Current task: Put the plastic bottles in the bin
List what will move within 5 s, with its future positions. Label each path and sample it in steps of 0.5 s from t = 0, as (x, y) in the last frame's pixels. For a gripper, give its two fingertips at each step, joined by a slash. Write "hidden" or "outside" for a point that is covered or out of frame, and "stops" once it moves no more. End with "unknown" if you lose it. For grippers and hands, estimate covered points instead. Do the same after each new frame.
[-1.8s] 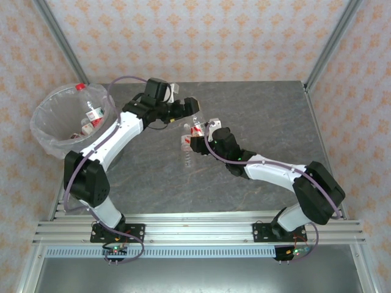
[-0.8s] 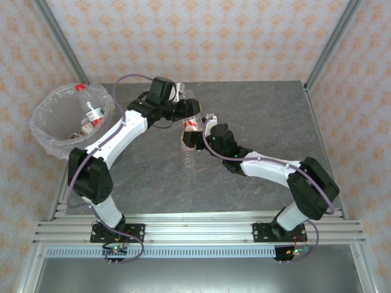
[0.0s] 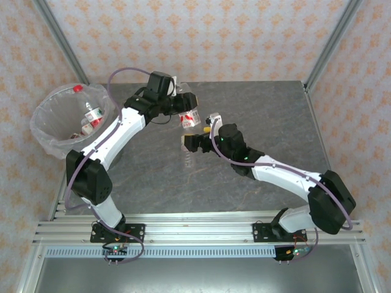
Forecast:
large clear plastic bottle: (188, 110) (169, 102) (142, 90) (104, 77) (72, 76) hidden hidden (55, 114) (56, 117) stops
red-capped plastic bottle: (89, 109) (89, 109) (89, 109) hidden hidden hidden (87, 111) (83, 117) (81, 126) stops
robot's left gripper: (183, 105)/(195, 102) (162, 94)/(174, 90) (133, 77)/(149, 73) (92, 66)/(111, 61) (51, 76)/(71, 68) (55, 88)/(73, 82) (31, 103)/(49, 96) (29, 107)/(53, 99) (70, 91)/(98, 82) (150, 109)/(174, 107) (170, 136)/(192, 134)
robot's right gripper: (186, 135)/(204, 129) (203, 131)/(225, 128) (212, 128)/(235, 129) (212, 128)/(235, 129) (210, 130)/(232, 131) (207, 129)/(229, 130) (205, 129)/(227, 129) (203, 128)/(225, 128) (204, 128)/(226, 128) (216, 126)/(237, 130) (228, 132)/(248, 139)

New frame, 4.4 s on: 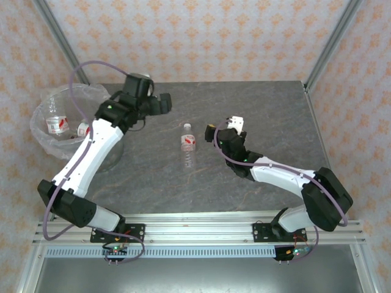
small white-capped plastic bottle: (188, 146) (189, 145) (191, 145) (192, 145) (191, 142) (189, 133) (179, 118) (157, 102) (129, 83) (97, 79) (64, 85)
robot's left gripper: (140, 103)/(165, 100) (168, 131)/(191, 129) (178, 144)/(199, 143) (184, 148)/(200, 147) (186, 146)/(199, 146) (186, 136)/(199, 136) (177, 119)/(190, 119) (154, 103)/(168, 102) (124, 82)/(140, 81) (86, 76)/(102, 72) (55, 90)/(70, 83)
robot's right gripper: (212, 126)/(234, 129) (227, 131)/(247, 138) (229, 132)/(249, 139) (226, 135)/(246, 141) (224, 133)/(245, 139) (224, 132)/(245, 138) (223, 131)/(244, 137) (209, 128)/(228, 130) (207, 126)/(227, 128) stops

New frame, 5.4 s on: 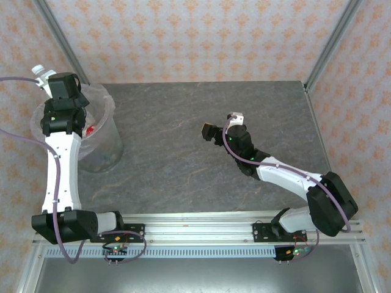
large clear plastic bottle: hidden hidden (59, 117) (59, 117) hidden (69, 117) (68, 117) (64, 117) (62, 117) (59, 118) (57, 118)
small white-capped plastic bottle: (65, 96) (76, 110) (86, 117) (89, 119) (91, 120) hidden (90, 119) (84, 118) (82, 118) (80, 118) (78, 118)
red-capped plastic bottle: (81, 128) (81, 128) (81, 128) (81, 128) (80, 128) (79, 128) (79, 128) (73, 127) (71, 127) (68, 127) (67, 127)
clear bin with plastic liner: (77, 128) (77, 128) (77, 128) (77, 128) (77, 128) (77, 128) (77, 128) (71, 126) (69, 126) (67, 126) (66, 126)
robot's left gripper: (56, 102)/(69, 93) (63, 111)/(87, 98) (32, 100)/(54, 83) (59, 99)/(79, 84) (73, 93)/(95, 79) (117, 95)/(140, 90) (134, 114)/(157, 114) (117, 133)/(140, 132) (120, 136)/(141, 135) (114, 139)/(136, 136) (114, 139)/(135, 135)
robot's right gripper: (207, 124)/(227, 126) (207, 124)/(227, 126) (206, 123)/(226, 125) (203, 121)/(222, 123) (203, 121)/(223, 123) (219, 121)/(240, 125) (251, 122)/(273, 130) (275, 131)/(297, 142) (267, 140)/(289, 145) (266, 139)/(288, 144) (268, 129)/(289, 135)

